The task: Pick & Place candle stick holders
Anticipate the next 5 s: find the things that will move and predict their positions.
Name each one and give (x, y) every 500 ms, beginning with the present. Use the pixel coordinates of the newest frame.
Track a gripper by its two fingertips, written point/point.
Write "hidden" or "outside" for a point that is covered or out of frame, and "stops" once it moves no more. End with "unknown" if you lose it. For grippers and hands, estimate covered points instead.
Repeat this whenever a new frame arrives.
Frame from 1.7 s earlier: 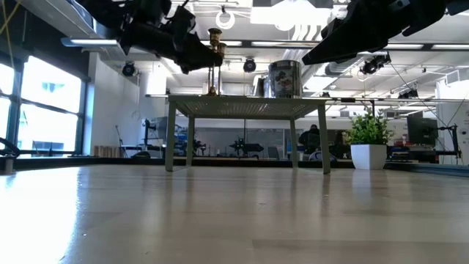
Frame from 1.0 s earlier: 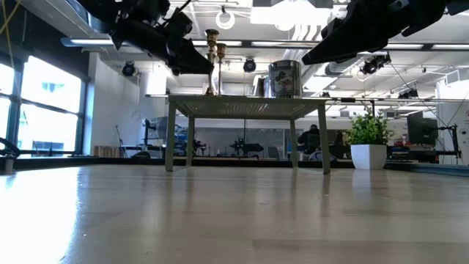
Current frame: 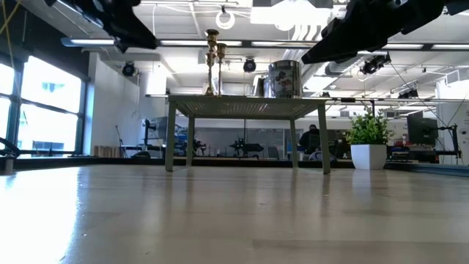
robot's left gripper: (158, 47)/(158, 41) (143, 14)/(135, 3) (145, 36)/(141, 27) (130, 8)/outside (110, 12)/outside (109, 10)/outside outside (104, 19)/outside (105, 31)/outside (98, 37)/outside (93, 53)/(38, 8)
robot's right gripper: (308, 55)/(303, 60) (304, 44)/(299, 50) (305, 43)/(300, 50) (306, 43)/(301, 50) (306, 42)/(301, 50) (305, 38)/(301, 47) (317, 17)/(310, 29) (317, 13)/(311, 26) (316, 10)/(310, 24) outside/(319, 15) outside/(324, 9)

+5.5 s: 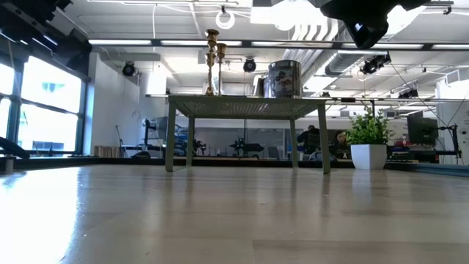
robot's left gripper: (83, 45)/outside (75, 54)/outside outside outside outside outside outside outside outside outside outside
robot's right gripper: outside/(323, 9) outside/(330, 3) outside outside outside outside outside outside outside outside outside

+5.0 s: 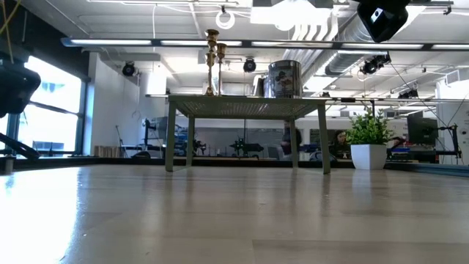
steel mug with pale label: hidden hidden hidden (31, 37) (32, 37) (32, 38) (31, 40) (31, 40) (31, 40) (35, 37) (45, 28)
robot's left gripper: outside outside (17, 96)/outside outside outside outside (70, 0)/outside (69, 1)/outside (69, 1)/outside (69, 1)/outside outside

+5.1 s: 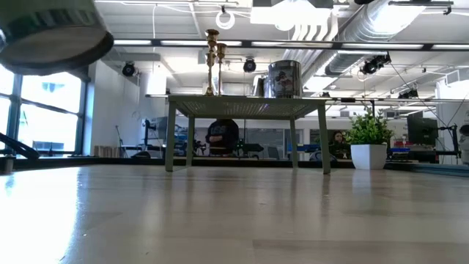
steel mug with pale label: (47, 26) (114, 26) (192, 12) (204, 15) (205, 13) (208, 11) (206, 12) (202, 14) (197, 24) (222, 20) (258, 6)
robot's right gripper: outside outside outside/(261, 1) outside/(241, 6) outside/(222, 31) outside/(220, 31) outside/(216, 42) (190, 8)/(209, 48) (194, 30)/(214, 60) (206, 37)/(227, 57) outside/(284, 6)

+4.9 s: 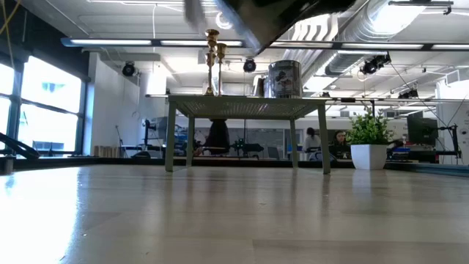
steel mug with cartoon print: (284, 79) (284, 79) (284, 79) (284, 79) (284, 79) (284, 79) (284, 79) (284, 79) (273, 80) (270, 80) (268, 80)
steel mug with pale label: (258, 6) hidden hidden hidden (382, 21) (373, 37) (347, 51) (320, 65) (302, 73) (300, 74) (303, 76)
robot's right gripper: (255, 5)/(269, 26) outside outside outside outside/(387, 12) (368, 45)/(385, 59) (342, 57)/(359, 64) (315, 69)/(330, 76) (294, 82)/(309, 88) (289, 84)/(303, 91) (289, 84)/(304, 92)

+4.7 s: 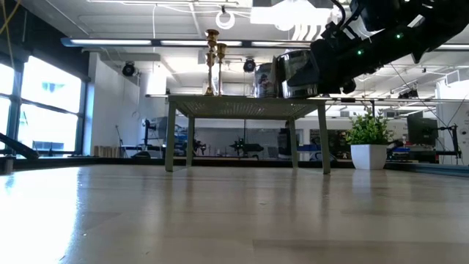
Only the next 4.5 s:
steel mug with cartoon print: (269, 80) (267, 80) (267, 80) (265, 80) (262, 80) stops
steel mug with pale label: (299, 74) (303, 76) (303, 77) (299, 77) (294, 77) (288, 76) stops
robot's right gripper: (289, 82)/(303, 90) (288, 84)/(304, 92) (286, 76)/(300, 88) (282, 69)/(296, 82) (269, 68)/(282, 82) (265, 68)/(279, 80) (264, 53)/(277, 66) (268, 16)/(279, 33) outside outside

